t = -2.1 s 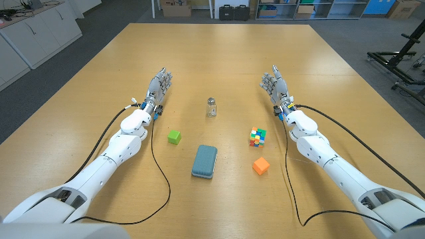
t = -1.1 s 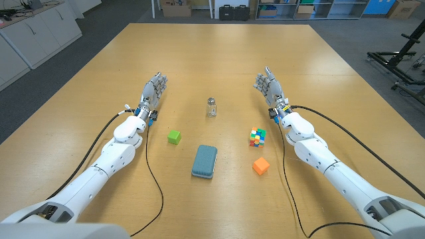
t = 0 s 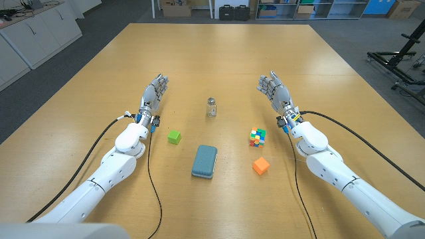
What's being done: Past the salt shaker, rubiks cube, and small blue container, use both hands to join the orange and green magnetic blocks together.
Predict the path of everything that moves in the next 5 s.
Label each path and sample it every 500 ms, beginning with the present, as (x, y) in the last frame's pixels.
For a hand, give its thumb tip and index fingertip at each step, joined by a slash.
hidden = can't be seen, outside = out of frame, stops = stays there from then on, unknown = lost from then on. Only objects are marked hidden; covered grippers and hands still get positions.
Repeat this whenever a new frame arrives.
left robot hand: (161, 74)/(166, 78) (161, 74)/(167, 77) (163, 74)/(169, 77) (163, 74)/(169, 77) (163, 73)/(169, 76) (164, 71)/(170, 73) (164, 68)/(170, 71) (164, 66)/(170, 70) (164, 67)/(171, 70) (167, 68)/(173, 71) (167, 69)/(174, 72)
right robot hand: (272, 72)/(262, 76) (273, 75)/(264, 79) (274, 79)/(265, 81) (276, 83)/(267, 83) (279, 88)/(269, 87) (282, 94)/(273, 92) (283, 100)/(276, 97) (284, 106)/(279, 102) (285, 112)/(282, 109) (287, 119)/(285, 114) (289, 127)/(289, 119)

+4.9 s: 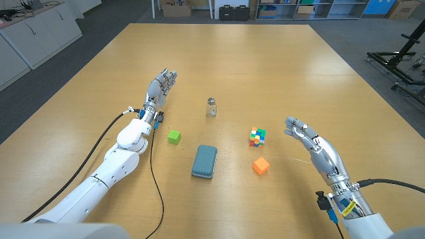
left robot hand: (167, 68)/(174, 72) (167, 70)/(175, 72) (169, 70)/(177, 73) (171, 71)/(178, 74) (172, 72)/(180, 74) (173, 72)/(181, 75) (174, 71)/(182, 73) (175, 71)/(182, 73) (176, 70)/(184, 72) (178, 69)/(186, 72) (180, 69)/(188, 71)
right robot hand: (290, 125)/(289, 119) (288, 134)/(290, 122) (288, 141)/(292, 125) (282, 145)/(287, 124) (277, 149)/(282, 124) (273, 153)/(277, 124) (273, 156)/(272, 128) (272, 157)/(266, 132) (272, 157)/(263, 134) (274, 159)/(262, 137) (276, 161)/(261, 139)

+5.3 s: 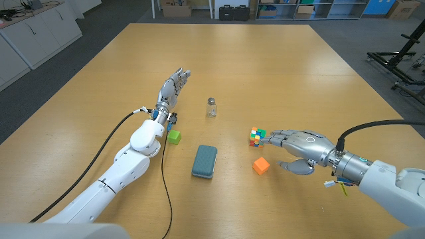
right robot hand: (277, 163)/(260, 140) (277, 164)/(258, 142) (276, 165)/(256, 145) (273, 167)/(253, 148) (270, 170)/(250, 151) (267, 172)/(248, 155) (264, 174)/(247, 159) (263, 175)/(248, 162) (263, 175)/(249, 164) (264, 175)/(250, 166) (265, 174)/(251, 163)

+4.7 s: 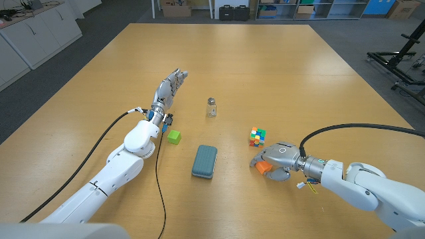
orange block: (264, 165) (265, 164) (265, 164) (266, 163) (267, 162) (267, 157) (267, 148) (266, 139) (264, 130) (260, 121) (260, 113)
left robot hand: (179, 68)/(186, 72) (180, 71)/(188, 74) (182, 71)/(189, 75) (182, 72)/(190, 76) (181, 73)/(189, 76) (179, 72)/(187, 76) (177, 72)/(185, 75) (174, 72)/(182, 76) (170, 74)/(177, 77) (168, 76)/(175, 78) (169, 79)/(174, 79)
right robot hand: (264, 174)/(250, 165) (266, 173)/(252, 161) (266, 173)/(255, 159) (265, 173)/(257, 160) (264, 171)/(259, 161) (263, 166)/(259, 155) (263, 157)/(259, 145) (261, 147)/(258, 135) (257, 136)/(257, 125) (253, 127)/(254, 116) (252, 116)/(255, 106)

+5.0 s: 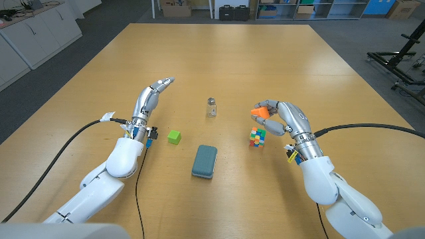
orange block: (260, 113) (258, 105) (258, 98) (257, 94) (255, 90) (254, 90) (254, 90) (253, 90) (251, 90) stops
left robot hand: (169, 79)/(174, 79) (170, 82)/(171, 77) (170, 85)/(168, 78) (168, 91)/(165, 80) (166, 98)/(160, 84) (163, 103)/(160, 89) (161, 108)/(161, 94) (161, 115)/(162, 100) (161, 120)/(164, 105) (161, 124)/(165, 109) (161, 128)/(166, 112)
right robot hand: (252, 116)/(255, 106) (250, 106)/(254, 97) (250, 99)/(254, 90) (249, 93)/(253, 85) (247, 90)/(252, 82) (247, 89)/(251, 81) (246, 89)/(251, 81) (245, 89)/(250, 82) (244, 89)/(248, 82) stops

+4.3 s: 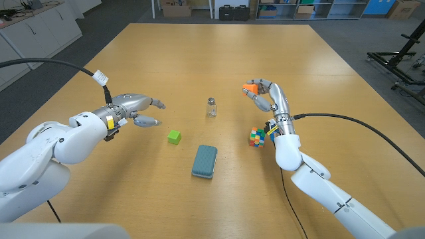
left robot hand: (161, 123)/(165, 108) (161, 127)/(166, 110) (161, 130)/(166, 113) (161, 134)/(167, 116) (161, 136)/(169, 118) (164, 137)/(171, 119) (166, 138)/(173, 120) (167, 139)/(173, 121) (169, 141)/(175, 123) (171, 141)/(177, 125) (172, 142)/(178, 126)

